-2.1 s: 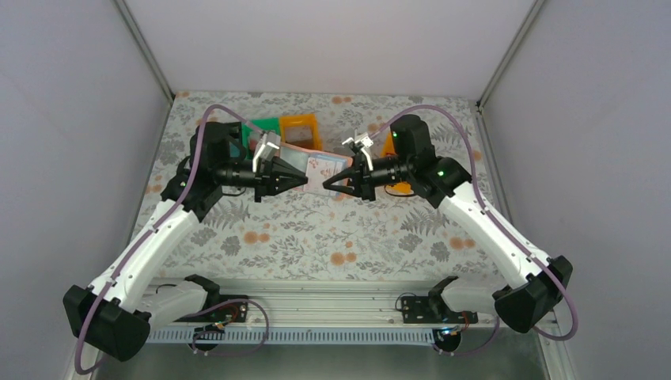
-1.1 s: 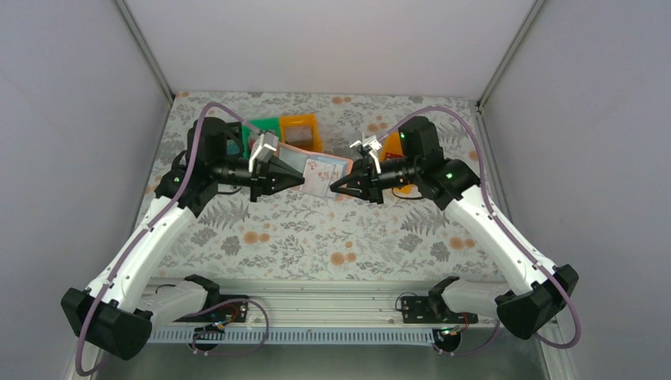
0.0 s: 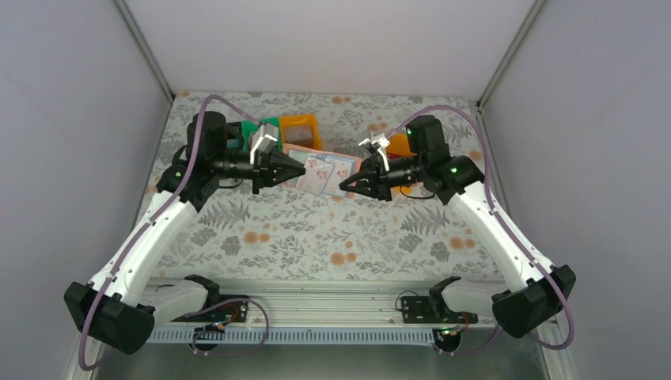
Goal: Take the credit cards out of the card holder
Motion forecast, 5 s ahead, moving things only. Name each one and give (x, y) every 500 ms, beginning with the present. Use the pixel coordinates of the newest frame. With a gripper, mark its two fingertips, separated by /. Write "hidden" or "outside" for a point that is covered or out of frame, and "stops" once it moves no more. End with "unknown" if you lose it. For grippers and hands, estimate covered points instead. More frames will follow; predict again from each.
robot's left gripper: (304, 169)/(304, 169) (310, 165)/(310, 165) (313, 161)/(313, 161) (310, 166)/(310, 166) (307, 163)/(307, 166) (315, 159)/(315, 166) (316, 162)/(316, 162) (312, 163)/(312, 163) stops
robot's right gripper: (341, 185)/(341, 183) (340, 183)/(340, 179) (334, 171)/(335, 165) (335, 172)/(335, 170) stops

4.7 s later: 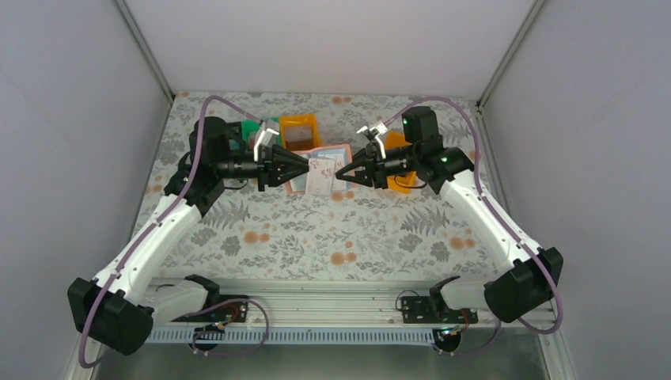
pink card holder with clear sleeves: (319, 169) (320, 169) (322, 171) (323, 172) (326, 172) (329, 174) (333, 173) (332, 172) (325, 171) stops
robot's left gripper: (307, 163)/(308, 167) (311, 166)/(311, 167) (305, 167)/(305, 167) (304, 168)/(304, 168) (306, 164)/(306, 164) (309, 165)/(310, 169) (308, 166)/(310, 174) (315, 167)/(317, 179) (292, 145)/(294, 173) (298, 162)/(295, 189) (299, 166)/(297, 197)

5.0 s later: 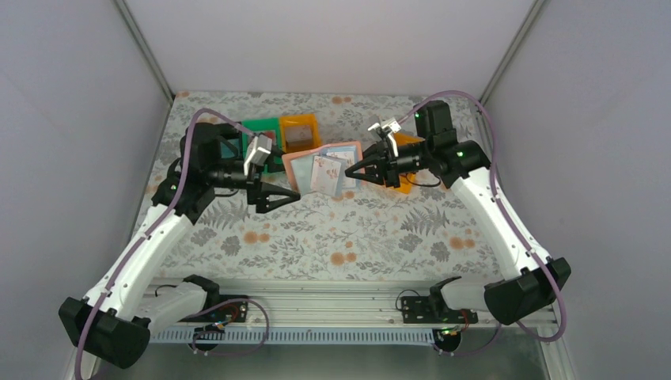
pink card holder with clear sleeves: (323, 168) (323, 167) (322, 168) (328, 160) (338, 146) (328, 155) (317, 164) stops
white floral credit card: (326, 175) (328, 173) (328, 171) (326, 161) (325, 146) (319, 158) (313, 169) stops
robot's left gripper: (301, 165)/(300, 194) (304, 172)/(304, 173) (301, 169)/(301, 170) (300, 164)/(301, 169) (269, 119)/(283, 130) (303, 156)/(309, 170) (306, 166)/(308, 173) (305, 172)/(305, 172) (306, 170)/(306, 170) stops
robot's right gripper: (346, 173)/(345, 171) (345, 178)/(343, 169) (345, 181)/(341, 167) (342, 169)/(342, 167) (350, 151)/(352, 151) (327, 168)/(328, 167) (327, 171)/(327, 169) stops

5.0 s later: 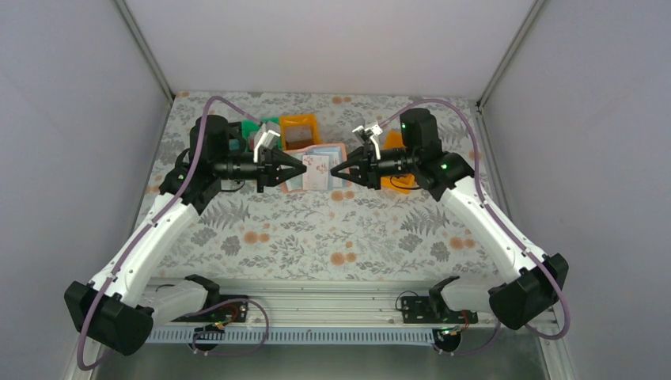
pink card holder with clear sleeves: (313, 167) (324, 166) (324, 196) (325, 226) (325, 239) stops
white floral credit card: (316, 172) (306, 169) (301, 171) (297, 172) (298, 178) (303, 185) (305, 189) (312, 166) hidden hidden hidden
robot's left gripper: (305, 167)/(305, 167) (297, 163)/(297, 163) (285, 166)/(285, 166) (285, 169)/(285, 169) (286, 170)/(286, 170) (295, 182)/(295, 182) (296, 186)/(296, 186) (278, 135)/(293, 148) (314, 116)/(324, 144) (326, 109)/(330, 122) (322, 113)/(322, 113)
robot's right gripper: (332, 171)/(332, 169) (344, 170)/(345, 168) (350, 206)/(351, 206) (338, 238)/(339, 238) (340, 205)/(362, 200) (311, 168)/(321, 140) (302, 183)/(303, 182) (325, 142)/(326, 142) (335, 115)/(335, 115) (336, 110)/(336, 111) (339, 96)/(346, 118)

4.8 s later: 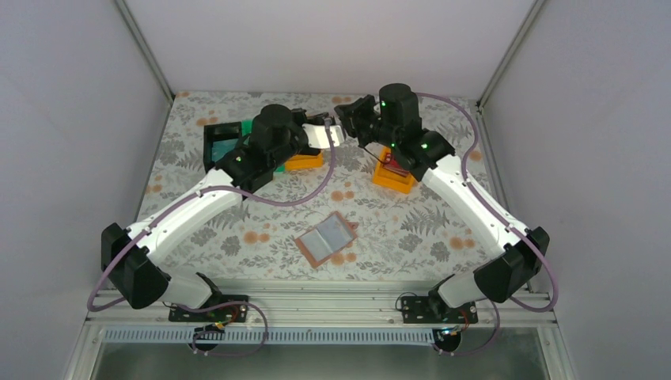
robot's left gripper: (326, 114)/(326, 114) (301, 120)/(301, 120) (304, 124)/(304, 124) (299, 128)/(299, 128) (300, 122)/(300, 122) (299, 124)/(299, 124) (299, 109)/(302, 127) (298, 100)/(303, 121) (297, 123)/(304, 151) (296, 228)/(295, 258) (301, 225)/(301, 250)
robot's right gripper: (336, 107)/(337, 110) (372, 82)/(387, 110) (375, 115)/(395, 138) (385, 117)/(405, 140) (394, 115)/(413, 139) (398, 115)/(416, 139) (400, 114)/(419, 138) (400, 114)/(419, 137) (361, 158)/(378, 163) (341, 224)/(361, 223) (337, 234)/(347, 234)

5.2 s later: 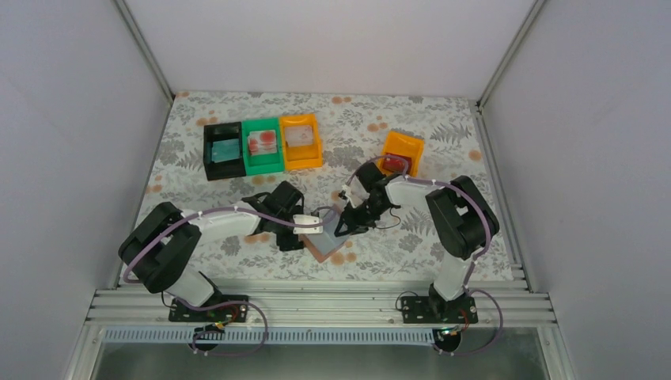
pink card holder with clear sleeves: (326, 233) (328, 174) (331, 152) (334, 131) (332, 129) (332, 139) (331, 139) (332, 137) (332, 134) (327, 128) (316, 128)
robot's left gripper: (303, 222)/(304, 246) (287, 148)/(302, 176) (304, 113)/(317, 137) (324, 136)/(324, 137) (321, 142)/(321, 142) (320, 147)/(320, 148) (320, 143)/(320, 143) (320, 141)/(320, 142) (320, 142)/(320, 143) (322, 128)/(328, 159) (325, 131)/(331, 146)
robot's right gripper: (335, 236)/(339, 236) (338, 179)/(340, 179) (345, 133)/(346, 131) (341, 140)/(347, 132) (367, 142)/(379, 118) (368, 146)/(376, 121) (366, 157)/(372, 133) (358, 146)/(363, 132) (357, 139)/(358, 136) (340, 135)/(342, 133) (322, 138)/(324, 135)

